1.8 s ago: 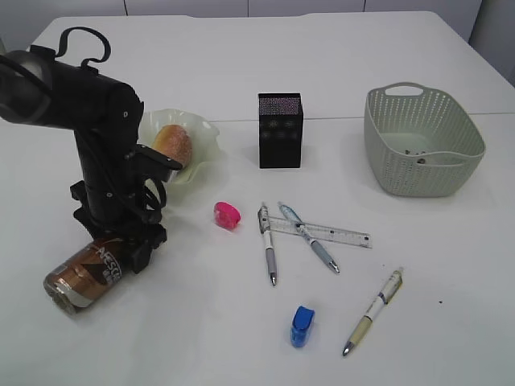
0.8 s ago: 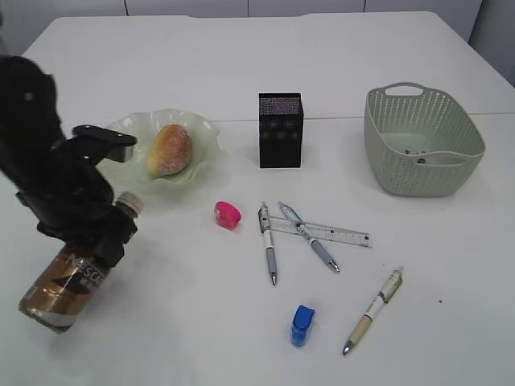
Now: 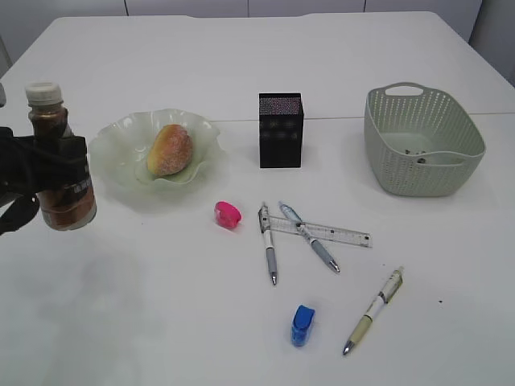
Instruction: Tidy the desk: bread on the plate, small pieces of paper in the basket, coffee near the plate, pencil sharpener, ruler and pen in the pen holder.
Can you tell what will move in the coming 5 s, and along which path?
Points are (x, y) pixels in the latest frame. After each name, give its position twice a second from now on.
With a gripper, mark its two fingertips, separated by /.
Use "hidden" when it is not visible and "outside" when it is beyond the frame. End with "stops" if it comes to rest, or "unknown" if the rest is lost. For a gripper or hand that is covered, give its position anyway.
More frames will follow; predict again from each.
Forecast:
brown Nescafe coffee bottle: (60, 163) (100, 186) (117, 210) (120, 208) (123, 207) (119, 212) (114, 217) stops
robot's left gripper: (57, 142)/(82, 143) (94, 163)/(117, 165) (115, 191)/(137, 194) (119, 191)/(140, 195) (117, 191)/(146, 196) (109, 198)/(139, 202) (102, 197)/(138, 202) (91, 174)/(131, 177) (66, 119)/(109, 121) (28, 84)/(74, 88) outside/(28, 141)

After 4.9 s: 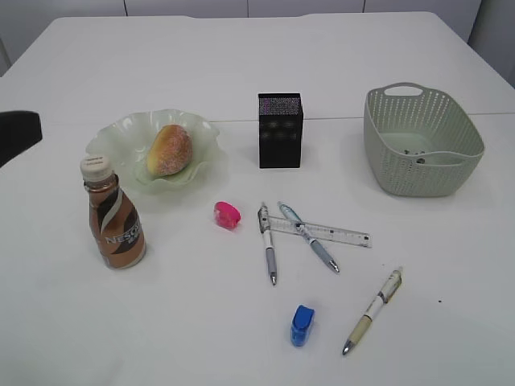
robot's left gripper: outside/(32, 124) outside outside outside stops
robot's right gripper: outside outside outside (491, 197)/outside (489, 202)/outside (406, 245)/(466, 235) (293, 277)/(347, 287) (283, 294)/(335, 304) (279, 316)/(328, 326) (276, 323)/(325, 333) (276, 327)/(323, 337)

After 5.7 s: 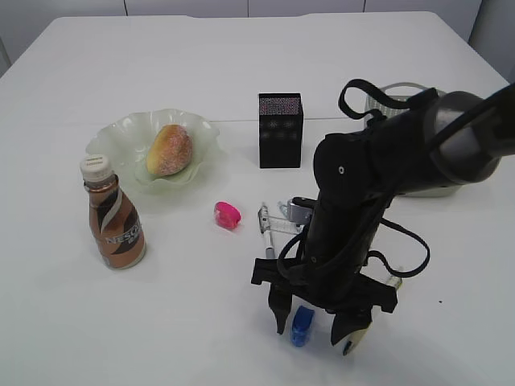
blue pencil sharpener: (303, 326) (306, 326) (311, 326) hidden (262, 103) (266, 79) (271, 50) (273, 65) (280, 72) hidden hidden
robot's right gripper: (278, 334)/(325, 343) (290, 336)/(313, 341) (293, 338)/(311, 340) (313, 269)/(329, 263) (269, 130)/(283, 123) (300, 44)/(315, 40) (273, 50)/(286, 47) (273, 75)/(285, 72) (278, 81)/(289, 78) (286, 80)/(297, 78) (285, 83)/(299, 79)

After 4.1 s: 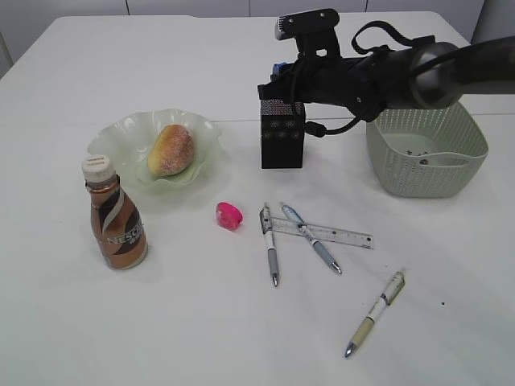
robot's right gripper: (281, 81)/(292, 78) (286, 81)/(297, 78) (284, 83)/(301, 79) (290, 89)/(311, 84) (286, 83)/(310, 79) (273, 134)/(297, 126) (236, 160)/(258, 149) (226, 188)/(244, 170) (218, 186)/(236, 167) (214, 200)/(232, 182) (214, 202)/(232, 184)

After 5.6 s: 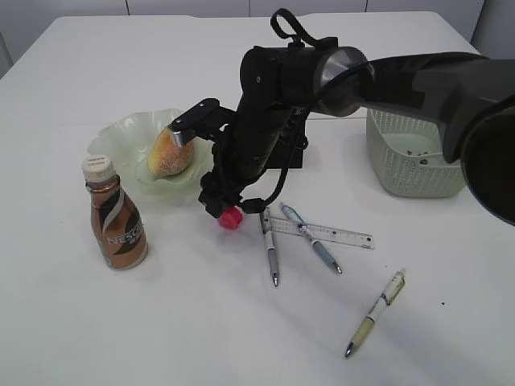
pink pencil sharpener: (228, 215) (228, 215) (228, 215) (229, 214) (231, 209) (246, 152) (280, 95) (295, 82) (287, 85) (286, 98) (287, 99)
robot's right gripper: (216, 209)/(233, 190) (217, 217)/(234, 199) (222, 223)/(239, 204) (226, 217)/(234, 207) (231, 222)/(239, 214) (227, 147)/(239, 143) (281, 94)/(294, 89) (292, 73)/(304, 69) (284, 85)/(296, 82) (285, 101)/(297, 98) (283, 100)/(294, 97)

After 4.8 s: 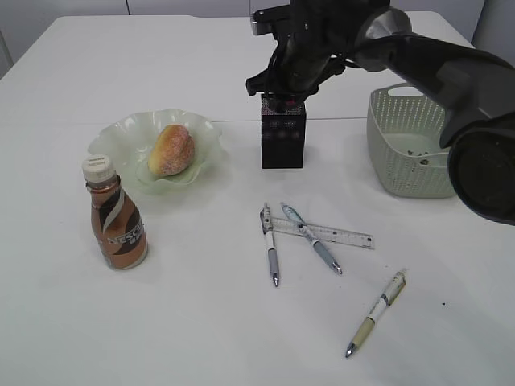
robot's right gripper: (283, 99)/(295, 97) (281, 100)/(293, 97) (276, 102)/(298, 96) (291, 74)/(316, 68) (329, 37)/(358, 31) (315, 44)/(344, 39) (327, 101)/(353, 92) (334, 181)/(346, 163) (308, 200)/(321, 182) (293, 220)/(294, 191) (292, 236)/(287, 205)

